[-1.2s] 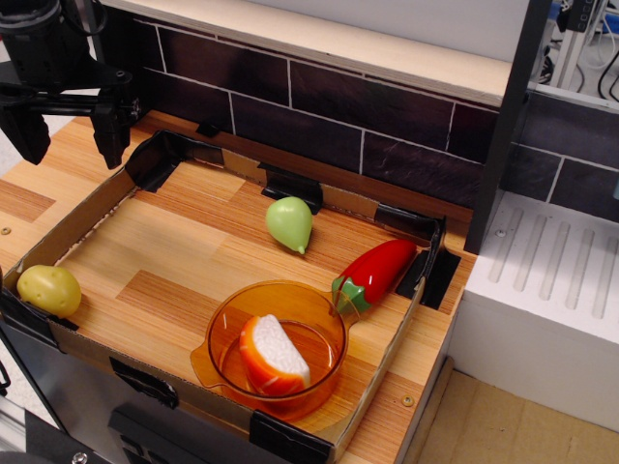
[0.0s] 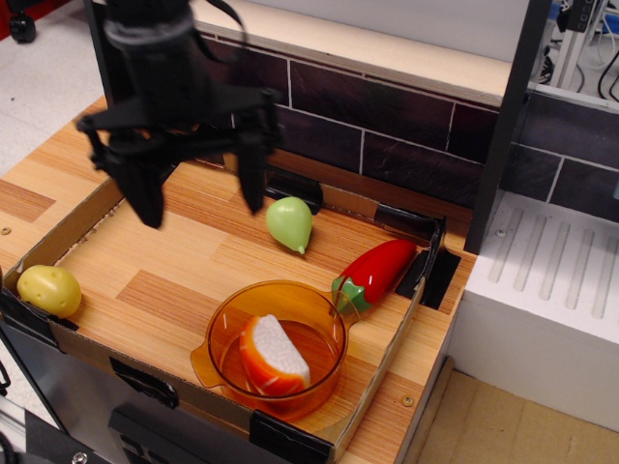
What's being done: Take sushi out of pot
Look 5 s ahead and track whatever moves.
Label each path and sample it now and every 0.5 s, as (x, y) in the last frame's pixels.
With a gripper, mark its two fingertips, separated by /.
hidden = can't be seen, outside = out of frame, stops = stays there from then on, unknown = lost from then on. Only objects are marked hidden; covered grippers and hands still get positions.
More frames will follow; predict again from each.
orange and white salmon sushi: (274, 356) (274, 356) (274, 356) (274, 356) (278, 351) (278, 313) (254, 236) (216, 230) (195, 292) (177, 315) (165, 329)
black robot gripper: (154, 227)/(255, 213) (182, 276)/(275, 250) (210, 325)/(295, 288) (235, 368)/(313, 324) (245, 371)/(313, 339) (243, 332)/(308, 304) (218, 252)/(279, 222) (184, 241)/(241, 219) (161, 300)/(221, 292) (136, 314)/(213, 304) (120, 323)/(208, 311)

